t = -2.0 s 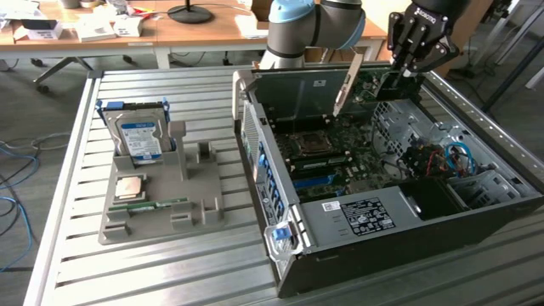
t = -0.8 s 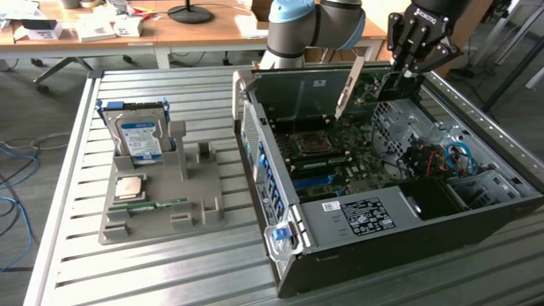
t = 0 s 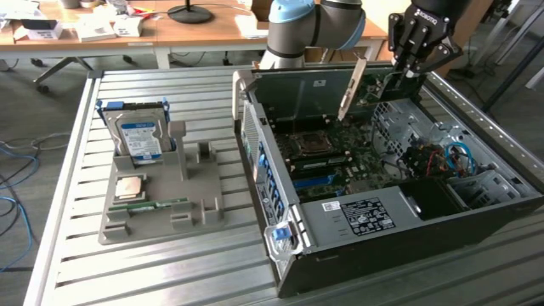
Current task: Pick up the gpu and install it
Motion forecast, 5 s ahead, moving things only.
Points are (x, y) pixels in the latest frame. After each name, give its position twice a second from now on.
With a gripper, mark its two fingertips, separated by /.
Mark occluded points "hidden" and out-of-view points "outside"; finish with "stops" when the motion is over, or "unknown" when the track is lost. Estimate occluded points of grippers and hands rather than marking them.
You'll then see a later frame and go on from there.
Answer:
gripper: (394, 79)/(400, 84) (394, 79)/(400, 84) (394, 79)/(400, 84) (393, 80)/(399, 85) (392, 80)/(397, 85) (392, 80)/(397, 86) (392, 81)/(396, 86) (391, 81)/(396, 86) (390, 81)/(395, 86) (387, 82)/(392, 87) (384, 82)/(389, 88)

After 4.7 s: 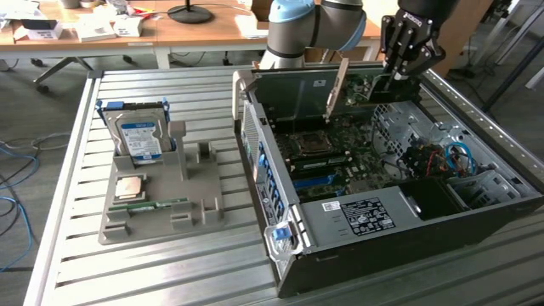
green graphics card with black fan: (373, 87) (372, 87) (370, 87) (369, 87) (367, 88) (366, 90) (366, 93) (365, 95) stops
gripper: (386, 82)/(390, 87) (384, 82)/(388, 88) (382, 83)/(386, 88) (379, 83)/(384, 88) (379, 83)/(383, 89) (378, 86)/(382, 91) (377, 89)/(381, 94) (376, 91)/(380, 96) (375, 91)/(380, 97) (374, 94)/(379, 99) (373, 96)/(378, 101)

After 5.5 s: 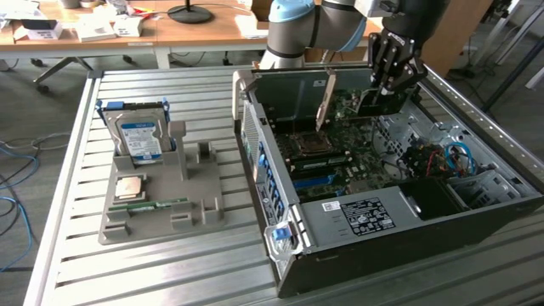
green graphics card with black fan: (363, 99) (362, 100) (360, 100) (359, 101) (358, 102) (357, 103) (357, 104) stops
gripper: (373, 96)/(378, 102) (373, 96)/(377, 102) (371, 97)/(375, 102) (370, 97)/(375, 102) (369, 99)/(373, 105) (368, 101)/(372, 106) stops

